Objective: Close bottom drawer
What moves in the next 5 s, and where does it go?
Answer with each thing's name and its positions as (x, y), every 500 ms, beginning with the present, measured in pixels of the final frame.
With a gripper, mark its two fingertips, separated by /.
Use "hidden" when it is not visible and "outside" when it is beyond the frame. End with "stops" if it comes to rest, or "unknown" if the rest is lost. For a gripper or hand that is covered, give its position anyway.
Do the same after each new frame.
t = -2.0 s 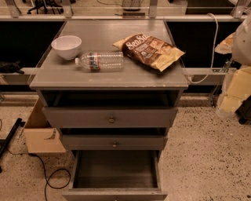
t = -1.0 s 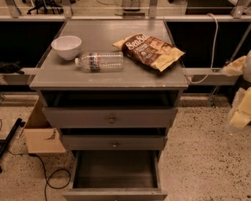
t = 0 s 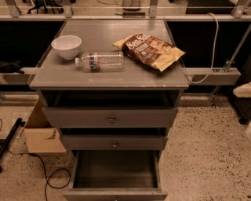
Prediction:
robot gripper with yellow fingers: (234, 92)/(249, 151) (217, 103)/(241, 166) (210, 121)/(246, 199) (201, 121)/(230, 197) (185, 128)/(208, 197) (166, 138)/(181, 199) (161, 140)/(166, 199) (163, 136)/(161, 196) (165, 135)/(161, 194) (163, 151)/(159, 196) (160, 168)/(158, 199)

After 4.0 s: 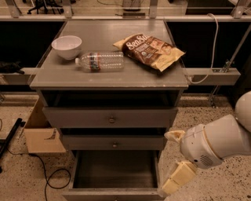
robot gripper with yellow fingers: (165, 135)/(161, 194) (163, 151)/(159, 196) (160, 168)/(158, 199) (156, 180)/(155, 199) (149, 183)/(149, 199) (142, 186)/(143, 199) (140, 188)/(139, 199) (150, 174)/(134, 199) (162, 170)/(138, 198) (161, 163)/(139, 191) (166, 158)/(154, 188)

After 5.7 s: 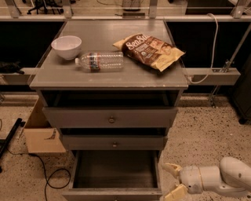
robot gripper with yellow fingers: (162, 166)/(161, 199) (159, 172)/(156, 199) (160, 184)/(157, 199) (161, 193)/(159, 199) (157, 195)/(156, 199) (154, 196)/(154, 199) (152, 196)/(151, 199) (148, 199)/(148, 199) stops

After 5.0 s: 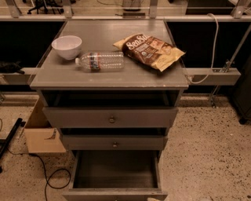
robot gripper with yellow fingers: (148, 199)/(148, 199) (148, 199)/(148, 199) outside outside outside outside outside outside outside (157, 199)/(157, 199) (155, 199)/(156, 199)

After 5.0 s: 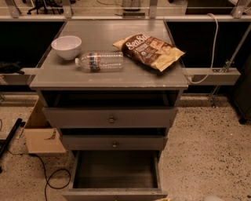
robot gripper with yellow fingers: (155, 199)/(156, 199) (156, 199)/(156, 199) outside outside outside outside outside outside outside outside (130, 199)/(130, 199)

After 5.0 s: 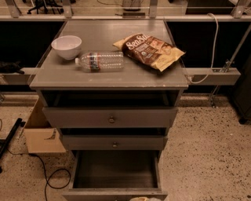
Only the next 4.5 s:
robot gripper with yellow fingers: (130, 199)/(130, 199) (130, 199)/(130, 199) (130, 198)/(129, 199) (130, 191)/(129, 193) (130, 172)/(129, 174) (129, 175)/(128, 177) (130, 179)/(129, 181) (134, 188)/(133, 190) (141, 197)/(140, 199) (144, 199)/(143, 199)

